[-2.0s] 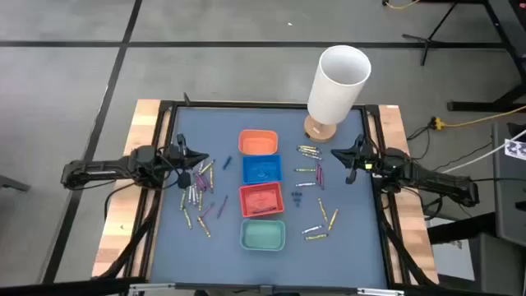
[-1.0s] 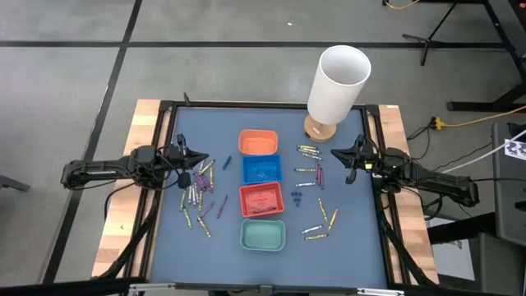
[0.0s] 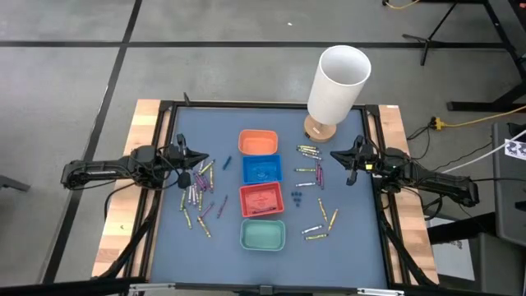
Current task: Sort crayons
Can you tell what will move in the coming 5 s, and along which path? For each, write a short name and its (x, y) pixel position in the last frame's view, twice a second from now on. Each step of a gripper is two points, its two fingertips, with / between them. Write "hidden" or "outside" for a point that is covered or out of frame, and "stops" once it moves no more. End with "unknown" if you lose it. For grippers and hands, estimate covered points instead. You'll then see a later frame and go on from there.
robot's right gripper: (331, 153)/(331, 153) (333, 152)/(334, 147) (334, 151)/(336, 143) (327, 146)/(329, 138) (308, 140)/(313, 132) (302, 143)/(306, 136) (309, 157)/(311, 149) (308, 160)/(311, 153) stops

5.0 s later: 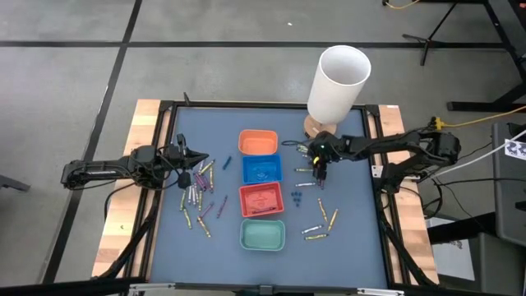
white crayon: (312, 156) (311, 159) (311, 161) (305, 155) (298, 149) (278, 137) (268, 137) (261, 141) (257, 146) stops
robot's left gripper: (209, 156)/(209, 156) (209, 156)/(209, 156) (209, 156)/(209, 156) (209, 156)/(209, 156) (209, 156)/(209, 156) (209, 156)/(209, 156) (209, 156)/(209, 156) (209, 156)/(209, 156) (209, 154)/(209, 155) (203, 139)/(205, 144) (206, 137)/(209, 141)
robot's right gripper: (309, 163)/(310, 156) (308, 165)/(309, 158) (309, 161)/(310, 159) (309, 160)/(309, 160) (297, 148)/(297, 148) (278, 136)/(278, 135) (267, 138)/(267, 138) stops

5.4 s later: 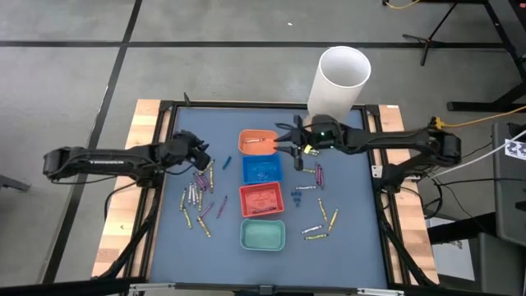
white crayon: hidden hidden hidden hidden hidden hidden hidden (247, 135) (256, 138) (261, 143) (256, 142)
robot's left gripper: (206, 143)/(210, 146) (206, 153)/(209, 155) (204, 157)/(208, 159) (206, 158)/(207, 159) (207, 158)/(207, 158) (217, 149)/(218, 149) (234, 134)/(235, 134) (251, 134)/(251, 134) (259, 140)/(259, 141) (264, 138)/(265, 141) (263, 138)/(265, 143)
robot's right gripper: (275, 148)/(275, 141) (290, 155)/(290, 149) (294, 158)/(294, 152) (294, 158)/(294, 152) (294, 158)/(294, 152) (294, 158)/(294, 152) (294, 158)/(294, 153) (294, 158)/(294, 153) (294, 159)/(294, 153) (295, 160)/(295, 154) (298, 162)/(299, 156)

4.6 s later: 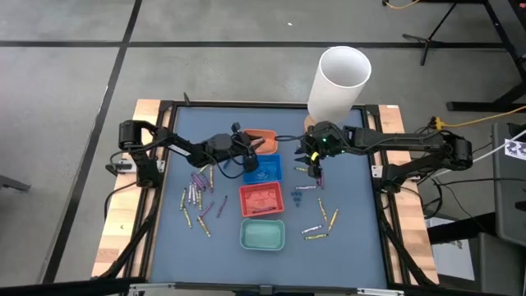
yellow crayon: (305, 169) (305, 169) (305, 169) (305, 169) (305, 169) (305, 169) (303, 169) (302, 169) (296, 165) (286, 163) (276, 163)
robot's left gripper: (264, 138)/(265, 141) (263, 138)/(265, 143) (263, 138)/(265, 143) (263, 138)/(265, 142) (263, 138)/(265, 143) (263, 138)/(265, 143) (263, 138)/(265, 143) (263, 138)/(265, 143) (263, 137)/(265, 142) (259, 139)/(261, 144) (237, 147)/(239, 151)
robot's right gripper: (295, 160)/(295, 154) (299, 162)/(300, 157) (303, 169)/(304, 164) (306, 170)/(307, 166) (309, 171)/(310, 166) (309, 172)/(310, 167) (307, 173)/(308, 169) (306, 171)/(306, 170) (300, 167)/(300, 166) (286, 158)/(286, 157) (272, 162)/(272, 161)

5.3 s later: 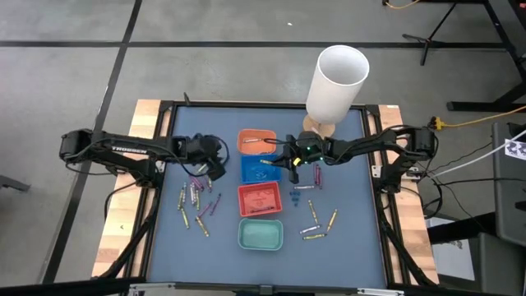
yellow crayon: (203, 167) hidden hidden hidden hidden hidden hidden hidden (224, 153) (244, 150) (256, 166)
robot's left gripper: (220, 155)/(223, 159) (209, 161)/(212, 164) (205, 163)/(208, 167) (203, 164)/(206, 168) (202, 168)/(205, 171) (202, 170)/(204, 171) (203, 170)/(203, 170) (209, 165)/(209, 165) (222, 159)/(223, 159) (243, 156)/(243, 156) (256, 170)/(256, 170)
robot's right gripper: (272, 163)/(272, 162) (271, 163)/(271, 162) (271, 164)/(271, 162) (271, 166)/(271, 159) (271, 166)/(271, 159) (271, 169)/(270, 163) (276, 164)/(276, 157) (292, 161)/(292, 154) (304, 162)/(304, 154) (312, 167)/(313, 160) (320, 169)/(323, 163)

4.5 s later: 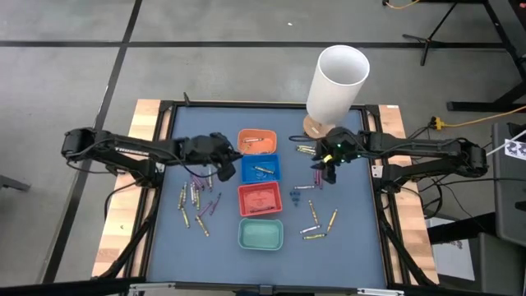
yellow crayon: (244, 150) (256, 166) (256, 172) (258, 175) stops
purple crayon: (316, 173) (316, 173) (316, 173) (316, 173) (316, 173) (316, 173) (315, 173) (313, 173) (314, 175) (313, 173) (294, 174)
robot's left gripper: (243, 156)/(243, 156) (256, 170)/(256, 170) (257, 172)/(257, 174) (256, 170)/(257, 175) (256, 170)/(257, 174) (256, 170)/(257, 174) (256, 170)/(257, 174) (256, 170)/(257, 174) (256, 170)/(257, 174) (255, 164)/(256, 169) (241, 165)/(242, 170)
robot's right gripper: (312, 167)/(313, 160) (320, 169)/(323, 163) (325, 168)/(330, 163) (324, 177)/(328, 173) (319, 183)/(323, 179) (320, 182)/(324, 178) (318, 184)/(323, 180) (319, 184)/(323, 180) (321, 182)/(321, 181) (322, 180)/(322, 179) (299, 178)/(299, 177)

